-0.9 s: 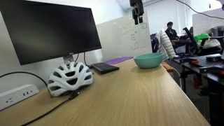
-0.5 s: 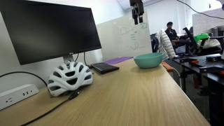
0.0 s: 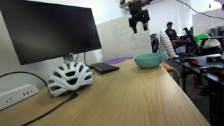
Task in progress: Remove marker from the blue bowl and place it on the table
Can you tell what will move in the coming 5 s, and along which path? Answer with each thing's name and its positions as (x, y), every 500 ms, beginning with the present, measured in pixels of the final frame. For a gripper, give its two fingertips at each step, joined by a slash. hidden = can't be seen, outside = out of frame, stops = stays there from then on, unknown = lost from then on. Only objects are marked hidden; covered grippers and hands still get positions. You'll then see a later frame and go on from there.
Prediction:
gripper: (136, 33)/(145, 31) (140, 43)/(155, 39) (143, 46)/(158, 40) (143, 48)/(157, 42) (141, 51)/(154, 46) (142, 56)/(153, 53) (145, 57)/(155, 54) (150, 62)/(159, 58) (151, 66)/(155, 64) (149, 62)/(151, 61) (147, 49)/(150, 48)

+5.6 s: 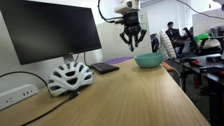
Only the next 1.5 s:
blue and white marker: (134, 49) (127, 59) (120, 69) (115, 76)
gripper: (132, 52)/(136, 51) (117, 68)/(120, 67) (112, 73)/(117, 72) (110, 66)/(124, 64)

